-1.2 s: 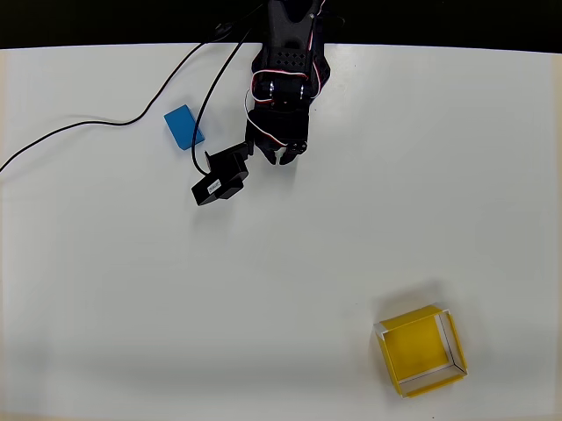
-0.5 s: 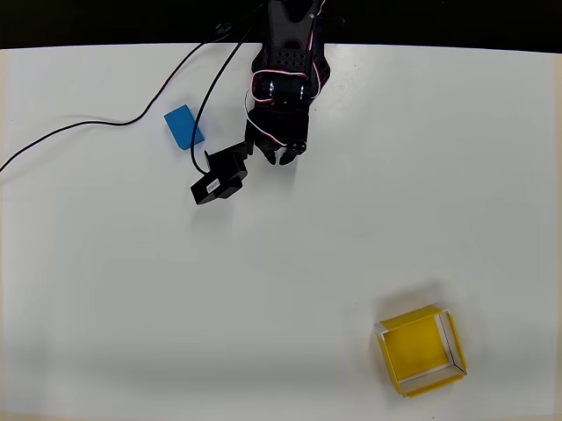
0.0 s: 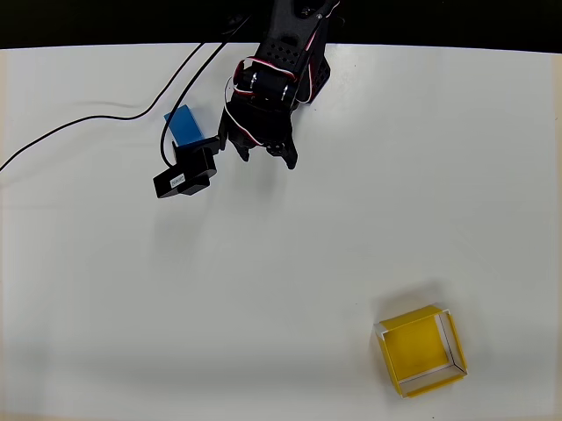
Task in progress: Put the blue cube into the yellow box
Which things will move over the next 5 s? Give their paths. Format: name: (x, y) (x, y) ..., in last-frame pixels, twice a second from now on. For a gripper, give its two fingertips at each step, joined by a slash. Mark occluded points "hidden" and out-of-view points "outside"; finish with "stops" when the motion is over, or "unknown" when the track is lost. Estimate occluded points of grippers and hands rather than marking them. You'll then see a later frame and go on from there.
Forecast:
blue cube: (184, 127) (184, 127) (184, 127) (184, 127) (184, 127) (184, 127) (181, 129) (177, 130) (178, 144) (195, 213) (226, 290)
gripper: (249, 162)/(285, 171) (197, 122)/(240, 128) (170, 114)/(221, 122) (164, 113)/(216, 119) (157, 123)/(210, 124) (152, 128)/(204, 130) (160, 128)/(209, 130) (166, 133)/(192, 134) (165, 137)/(187, 138) (169, 197)/(192, 198) (206, 308)/(231, 307)

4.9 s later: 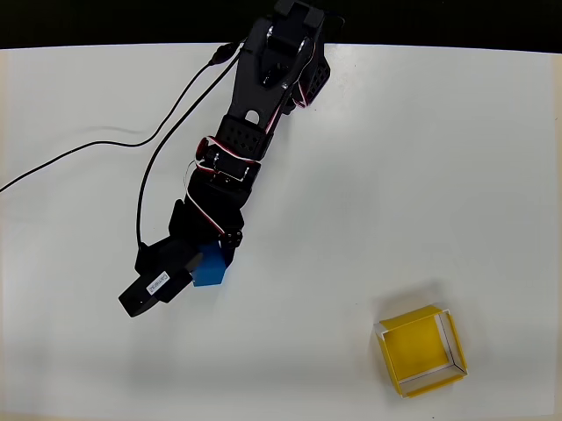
blue cube: (208, 264) (289, 328) (382, 363) (422, 366) (426, 358) (424, 349) (435, 339) stops
gripper: (191, 278)/(215, 278) (266, 372)/(292, 368) (372, 394)/(397, 383) (425, 384)/(446, 371) (419, 383)/(440, 372) (415, 378)/(446, 363) (414, 376)/(432, 365) (348, 363)/(355, 362) (296, 264)/(296, 264) (283, 197)/(283, 197) (276, 166)/(276, 166)

